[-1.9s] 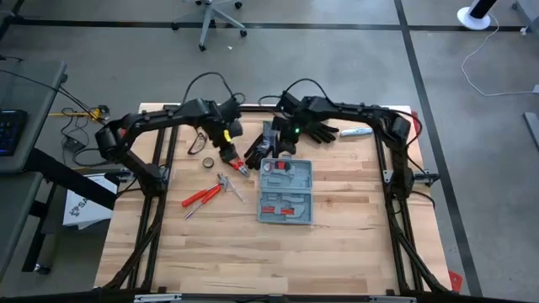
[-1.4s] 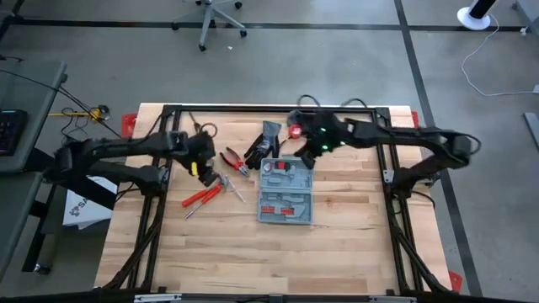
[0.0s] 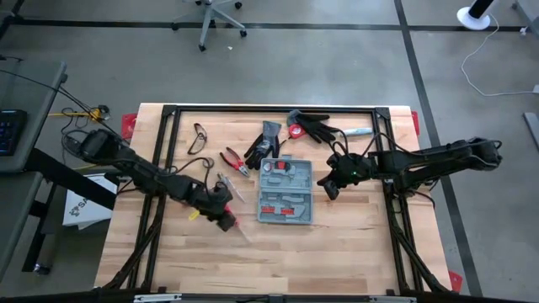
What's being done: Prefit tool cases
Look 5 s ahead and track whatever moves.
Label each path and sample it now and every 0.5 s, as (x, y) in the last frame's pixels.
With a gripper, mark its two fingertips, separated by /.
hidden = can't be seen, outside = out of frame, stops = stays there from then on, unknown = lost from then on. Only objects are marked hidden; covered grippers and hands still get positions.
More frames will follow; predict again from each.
grey open tool case: (285, 191) (285, 191) (285, 191) (285, 191) (285, 191) (285, 191) (285, 191) (286, 186) (287, 178) stops
red-handled screwdriver: (237, 226) (251, 226) (252, 226) (252, 226) (253, 226) (254, 224) (255, 222) (256, 216) (259, 207) (274, 196) (283, 197)
robot's left gripper: (230, 222)/(233, 225) (235, 221)/(237, 224) (238, 215)/(239, 221) (236, 215)/(238, 226) (239, 219)/(240, 231) (240, 217)/(241, 229) (239, 216)/(240, 225) (237, 222)/(237, 225) (243, 218)/(243, 222) (261, 190)/(261, 193) (270, 196)/(269, 199)

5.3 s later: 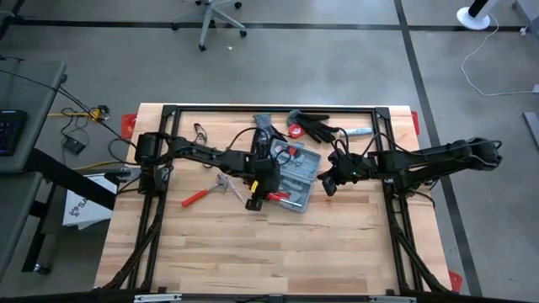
robot's left gripper: (269, 194)/(268, 198) (269, 191)/(268, 194) (269, 186)/(268, 190) (267, 182)/(266, 188) (266, 175)/(266, 182) (271, 176)/(271, 176) (273, 191)/(273, 191) (275, 189)/(275, 189) (274, 190)/(274, 190) (277, 177)/(277, 177) (258, 147)/(258, 147)

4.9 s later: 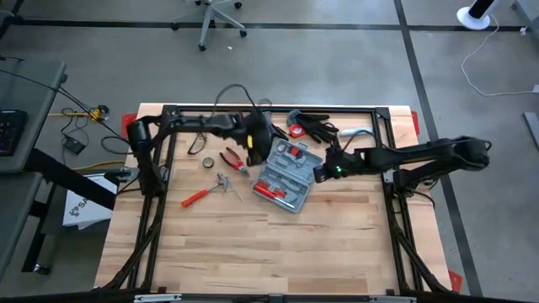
grey open tool case: (287, 176) (287, 176) (285, 185) (282, 193) stops
red-handled screwdriver: (275, 197) (275, 197) (278, 209) (281, 219) stops
red-handled hammer: (205, 192) (205, 192) (205, 192) (205, 192) (205, 192) (205, 192) (205, 192) (205, 191) (206, 190) (215, 189) (237, 186)
robot's left gripper: (262, 150)/(262, 150) (250, 161)/(250, 161) (255, 188)/(255, 188) (251, 205)/(251, 205) (239, 177)/(239, 177) (229, 168)/(229, 168) (222, 176)/(223, 180) (212, 182)/(216, 190) (217, 184)/(218, 184) (217, 181)/(218, 182) (246, 181)/(247, 181)
robot's right gripper: (318, 172)/(318, 172) (315, 182)/(315, 182) (311, 184)/(311, 184) (308, 189)/(308, 189) (305, 184)/(305, 184) (303, 177)/(303, 177) (303, 181)/(303, 181) (303, 184)/(303, 184) (303, 181)/(303, 181) (303, 182)/(303, 182) (304, 163)/(304, 163)

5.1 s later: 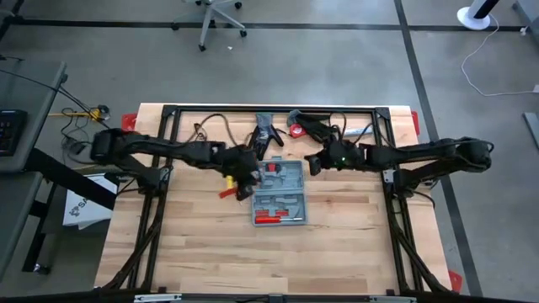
red-handled hammer: (242, 186) (263, 194) (279, 201) (277, 203) (276, 205) (277, 206) (277, 208) (277, 208) (276, 207) (275, 206) (273, 204)
robot's left gripper: (256, 182)/(256, 183) (293, 191)/(293, 191) (296, 200)/(296, 200) (292, 205)/(292, 206) (293, 204)/(293, 206) (292, 203)/(292, 206) (273, 196)/(273, 197) (263, 207)/(263, 207) stops
robot's right gripper: (305, 158)/(305, 158) (314, 137)/(314, 137) (318, 137)/(318, 137) (319, 138)/(319, 138) (319, 139)/(319, 139) (317, 148)/(317, 148) (311, 189)/(311, 189) (297, 216)/(297, 216) (303, 216)/(303, 216) (303, 217)/(303, 217) (298, 208)/(298, 208)

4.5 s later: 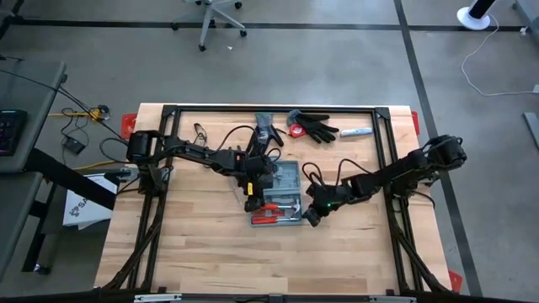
grey open tool case: (275, 193) (273, 191) (271, 189) (271, 189) (271, 189) (273, 189) (276, 188) (275, 193) (275, 200) (275, 200) (283, 217)
red-handled screwdriver: (275, 220) (273, 217) (272, 215) (272, 215) (272, 215) (273, 215) (276, 215) (280, 219) (285, 225) (285, 225) (278, 247)
red-handled hammer: (275, 206) (273, 204) (272, 203) (272, 203) (272, 203) (273, 200) (274, 197) (276, 201) (277, 207) (277, 207) (281, 226)
robot's left gripper: (264, 205)/(264, 205) (266, 205)/(266, 205) (272, 202)/(272, 203) (273, 197)/(272, 205) (271, 202)/(270, 209) (271, 201)/(271, 204) (274, 197)/(274, 197) (272, 205)/(272, 205) (274, 205)/(274, 205) stops
robot's right gripper: (303, 217)/(303, 217) (298, 208)/(298, 208) (297, 206)/(297, 206) (297, 206)/(297, 206) (297, 205)/(297, 205) (297, 205)/(297, 205) (297, 203)/(297, 203) (299, 202)/(299, 202) (294, 181)/(294, 181) (285, 189)/(285, 189) (292, 209)/(292, 209)

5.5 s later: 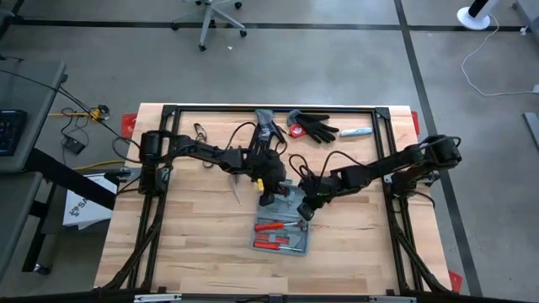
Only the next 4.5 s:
grey open tool case: (283, 217) (285, 208) (285, 202) (285, 201) (282, 198) (278, 193) stops
red-handled screwdriver: (278, 247) (280, 236) (281, 229) (282, 228) (280, 224) (278, 219) stops
red-handled hammer: (281, 226) (282, 220) (283, 216) (284, 215) (281, 211) (278, 207) stops
robot's left gripper: (284, 194)/(284, 194) (292, 190)/(292, 190) (290, 178)/(290, 178) (291, 178)/(291, 178) (288, 195)/(288, 195) (287, 197)/(287, 197) (285, 197)/(285, 197) stops
robot's right gripper: (299, 209)/(299, 209) (298, 216)/(298, 216) (298, 221)/(298, 221) (311, 228)/(311, 228) (307, 220)/(307, 220) (304, 213)/(304, 213) (302, 210)/(302, 210) (301, 201)/(301, 201) (300, 200)/(300, 200) (297, 198)/(297, 198)

